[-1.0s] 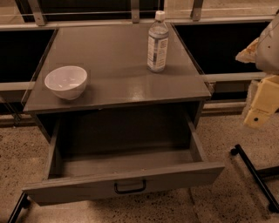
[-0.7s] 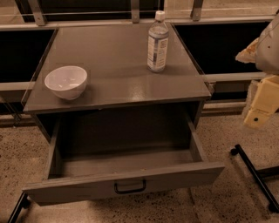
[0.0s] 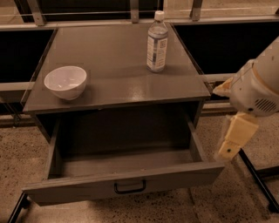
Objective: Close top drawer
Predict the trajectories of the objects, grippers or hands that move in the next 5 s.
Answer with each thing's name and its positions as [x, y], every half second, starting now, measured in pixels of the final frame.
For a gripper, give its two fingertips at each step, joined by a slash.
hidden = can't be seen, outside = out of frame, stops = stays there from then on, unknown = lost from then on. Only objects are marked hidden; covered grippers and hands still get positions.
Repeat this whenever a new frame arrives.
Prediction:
grey top drawer: [125, 152] [125, 152] [125, 152] [125, 152] [125, 152] [125, 151] [124, 149] [124, 146] [124, 139] [123, 133] [123, 132]
robot gripper with tan fingers: [214, 91]/[220, 160] [201, 115]/[205, 183] [201, 119]/[200, 179] [192, 154]/[192, 173] [186, 169]/[186, 174] [181, 174]/[181, 179] [177, 178]/[176, 182] [176, 171]/[176, 185] [177, 157]/[179, 200] [176, 149]/[180, 205] [167, 149]/[170, 186]

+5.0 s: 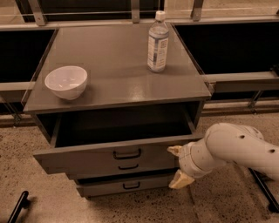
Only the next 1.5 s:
robot gripper with tan fingers: [167, 149]/[170, 186] [163, 158]/[164, 170] [162, 160]/[162, 164] [160, 156]/[162, 168]

